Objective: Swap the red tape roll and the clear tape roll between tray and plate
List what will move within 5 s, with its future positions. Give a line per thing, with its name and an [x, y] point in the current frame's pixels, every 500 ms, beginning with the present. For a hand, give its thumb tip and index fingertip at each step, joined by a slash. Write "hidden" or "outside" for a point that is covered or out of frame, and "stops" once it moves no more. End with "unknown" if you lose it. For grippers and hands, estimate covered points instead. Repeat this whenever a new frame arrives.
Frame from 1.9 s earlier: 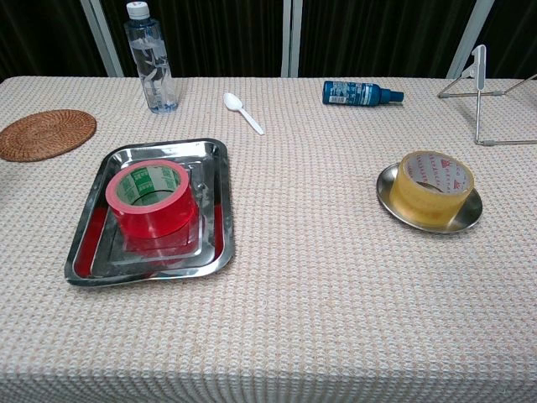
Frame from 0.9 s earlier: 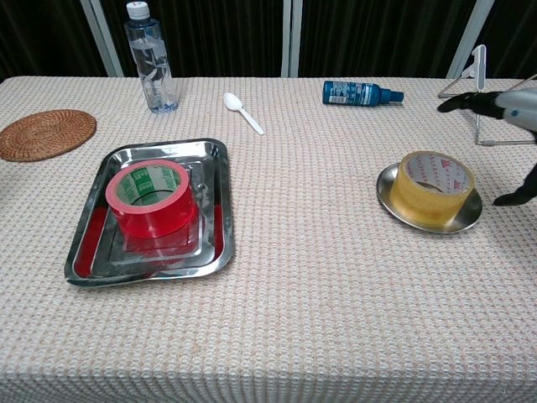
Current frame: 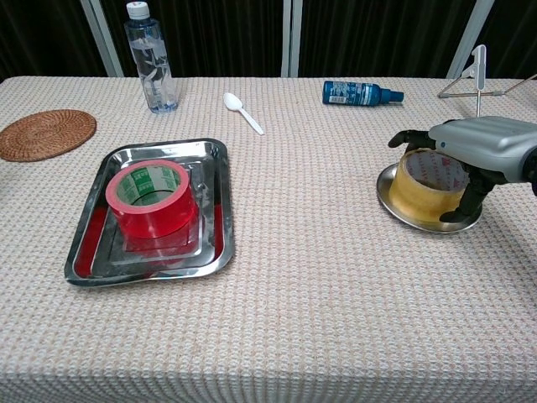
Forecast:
red tape roll: [151, 198] [151, 198] [151, 198] [151, 198] [151, 198] [151, 198] [152, 196] [157, 188] [186, 157] [249, 122] [283, 136]
clear yellowish tape roll: [430, 186] [382, 153] [300, 202] [293, 210] stops
left robot hand: outside outside outside outside outside [90, 216]/[145, 115] [115, 233]/[178, 148] [129, 221]/[188, 149] [164, 187]/[219, 125] [229, 149]/[278, 91] [259, 156]/[306, 98]
right robot hand: [441, 218]/[389, 145] [394, 188]/[343, 126] [320, 235]/[263, 177] [320, 234]/[245, 146] [455, 144]/[409, 27] outside outside outside outside outside outside

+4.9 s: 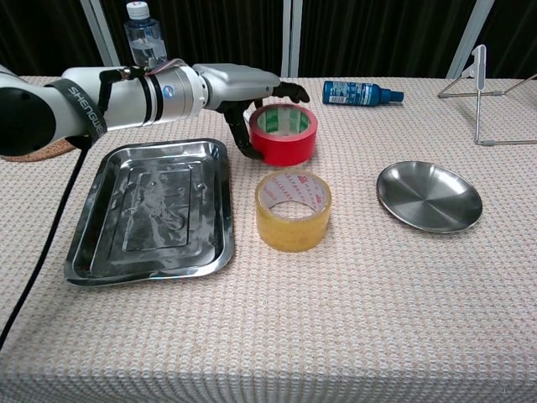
red tape roll: [284, 134] [282, 143] stops
clear yellowish tape roll: [293, 210] [293, 210] [293, 210] [293, 210] [291, 209] [274, 196] [177, 176] [157, 178] stops
left robot hand: [263, 156]/[308, 101] [242, 156]/[299, 85] [242, 205]/[322, 130] [257, 243]/[350, 179] [266, 243]/[347, 194] [255, 230]/[321, 189] [167, 210]/[223, 162] [135, 208]/[194, 137] outside outside outside
right robot hand: outside outside outside outside outside outside outside outside outside [355, 161]/[297, 85] [311, 172]/[259, 109]

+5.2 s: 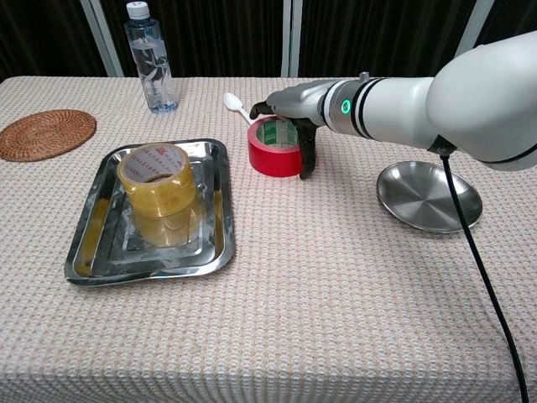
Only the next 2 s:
red tape roll: [281, 146] [283, 135] [377, 125] [431, 178] [432, 186]
right robot hand: [302, 177]/[252, 118] [303, 161]/[254, 97] [395, 158]/[342, 80] [451, 210]/[397, 129] [458, 217]/[399, 130]

